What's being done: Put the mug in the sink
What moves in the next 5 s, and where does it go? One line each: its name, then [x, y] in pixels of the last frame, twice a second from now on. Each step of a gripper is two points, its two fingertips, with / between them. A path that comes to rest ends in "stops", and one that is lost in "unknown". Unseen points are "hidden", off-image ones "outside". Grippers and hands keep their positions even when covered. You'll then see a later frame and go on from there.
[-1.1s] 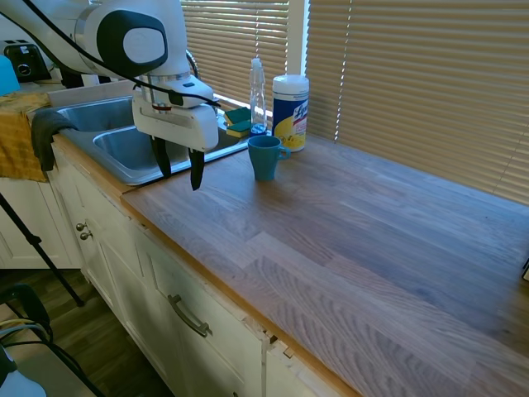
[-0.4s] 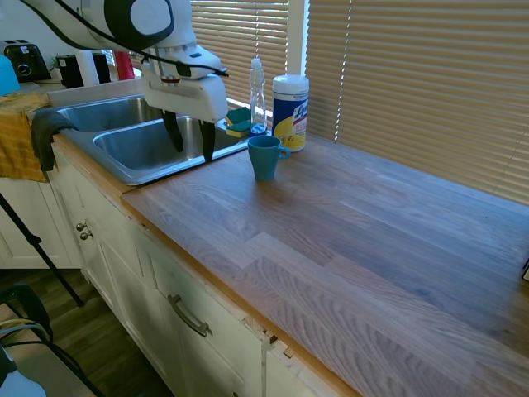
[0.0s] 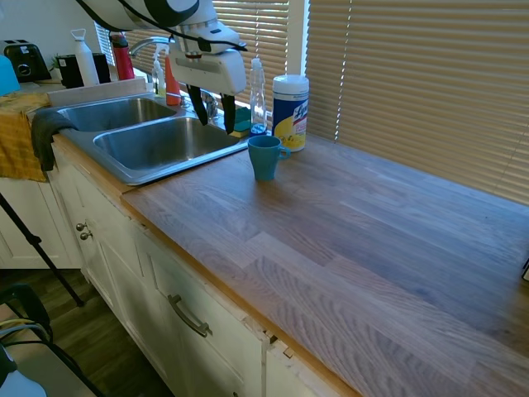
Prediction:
teal mug: [266, 157] [266, 157] [266, 157] [266, 157] [266, 157] [266, 157] [268, 156] [243, 121] [199, 105] [177, 123] [178, 157]
gripper: [230, 132]/[207, 124] [248, 127]/[229, 120] [259, 146]/[240, 139] [258, 160]/[240, 152] [261, 163]/[248, 156] [261, 163]/[255, 159] [260, 157]/[259, 157] [243, 131]/[243, 131] [195, 110]/[194, 110] [172, 126]/[172, 126] [176, 164]/[176, 164]

